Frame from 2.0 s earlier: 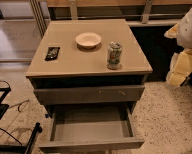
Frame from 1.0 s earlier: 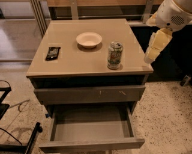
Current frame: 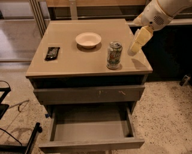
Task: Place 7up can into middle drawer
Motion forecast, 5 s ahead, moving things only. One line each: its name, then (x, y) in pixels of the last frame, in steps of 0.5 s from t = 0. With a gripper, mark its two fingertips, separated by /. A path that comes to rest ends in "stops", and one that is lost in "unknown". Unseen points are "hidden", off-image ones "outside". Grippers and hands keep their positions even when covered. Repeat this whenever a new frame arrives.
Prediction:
robot gripper with yellow fingers: (131, 54)/(133, 22) (131, 60)/(133, 28) (130, 63)/(132, 32) (127, 64)/(129, 34) (122, 64)/(125, 37) (117, 65)/(121, 38) (113, 64)/(116, 37) (111, 62)/(112, 45) (108, 59)/(109, 51) stops

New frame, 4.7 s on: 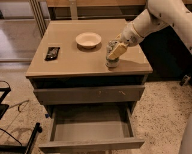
7up soda can: (113, 54) (115, 54) (119, 54) (119, 65) (118, 75) (116, 86) (112, 100) (113, 107) (110, 113) (109, 118) (108, 121)
robot gripper with yellow fingers: (109, 58)/(109, 51) (110, 59)/(110, 51) (113, 60)/(113, 51) (113, 70)/(113, 61) (111, 80)/(111, 70) (109, 91)/(109, 81) (106, 106)/(107, 96) (106, 114)/(107, 103) (105, 120)/(105, 109) (103, 124)/(104, 114) (103, 127)/(103, 117)

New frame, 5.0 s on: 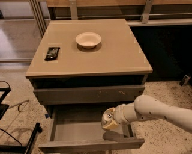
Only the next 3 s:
7up soda can: (108, 121) (106, 122) (104, 124) (102, 125) (101, 126) stops
robot gripper with yellow fingers: (103, 127)/(103, 117) (101, 128)/(101, 119) (99, 130)/(99, 121) (98, 131)/(97, 122) stops

